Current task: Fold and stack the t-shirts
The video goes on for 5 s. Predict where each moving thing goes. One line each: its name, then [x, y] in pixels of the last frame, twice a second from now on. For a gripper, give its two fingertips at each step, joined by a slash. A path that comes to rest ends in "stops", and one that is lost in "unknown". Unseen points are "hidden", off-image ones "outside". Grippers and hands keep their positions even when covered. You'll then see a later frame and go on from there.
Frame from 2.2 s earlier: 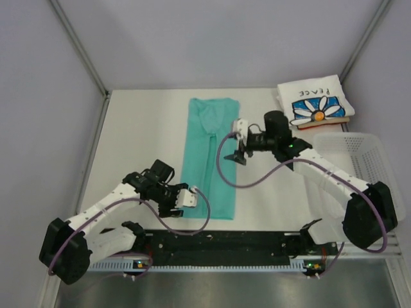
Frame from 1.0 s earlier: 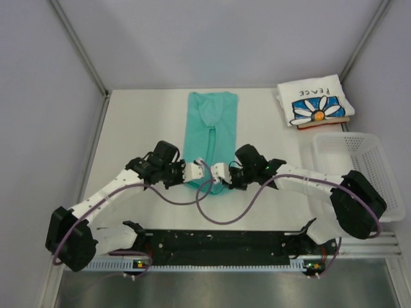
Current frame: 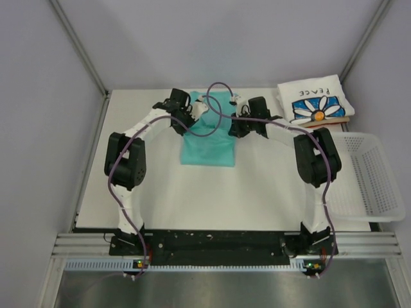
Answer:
teal t-shirt: [209, 130] [209, 130] [210, 129] [211, 129] [211, 132] [211, 154] [208, 176] [209, 169] [209, 164] [209, 162] [209, 161]
robot's left gripper: [185, 132]/[185, 132] [182, 127]/[187, 132] [182, 141]/[185, 151] [184, 157]/[185, 166] [184, 163]/[184, 163] [175, 183]/[175, 183] [178, 176]/[178, 176] [181, 155]/[181, 155] [182, 147]/[183, 148] [171, 134]/[178, 138] [188, 145]/[189, 145]
robot's right gripper: [229, 133]/[230, 133] [230, 131]/[234, 129] [231, 156]/[233, 144] [231, 167]/[230, 157] [230, 163]/[230, 162] [232, 186]/[232, 185] [239, 175]/[239, 174] [235, 153]/[236, 153] [233, 146]/[235, 142] [236, 143]/[249, 141] [228, 140]/[228, 140]

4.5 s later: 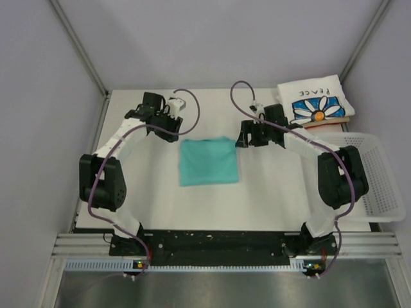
teal t-shirt: [209, 162] [209, 161] [209, 160] [208, 160] [207, 159] [224, 148] [256, 128] [285, 112] [299, 104] [320, 99] [326, 101]
robot's left gripper: [172, 135]/[179, 140] [187, 145]/[188, 145] [184, 139]/[186, 140] [183, 155]/[186, 156] [180, 156]/[183, 157] [162, 138]/[170, 142] [152, 138]/[162, 142] [150, 136]/[159, 140] stops
robot's right gripper: [236, 145]/[248, 144] [228, 141]/[228, 141] [233, 137]/[238, 139] [229, 155]/[237, 158] [228, 157]/[228, 157] [239, 147]/[239, 147] [271, 107]/[271, 107] [301, 90]/[302, 89] [313, 77]/[313, 77] [342, 81]/[343, 81] [341, 82]/[365, 73]

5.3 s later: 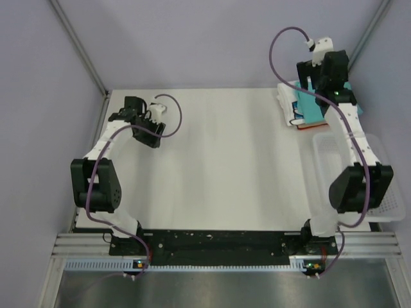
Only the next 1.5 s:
robot's left gripper: [149, 140]/[159, 146] [152, 153]/[164, 158] [149, 145]/[163, 148] [150, 143]/[163, 147]
robot's right gripper: [309, 79]/[336, 72] [282, 151]/[305, 149] [287, 154]/[310, 154] [287, 153]/[310, 154]

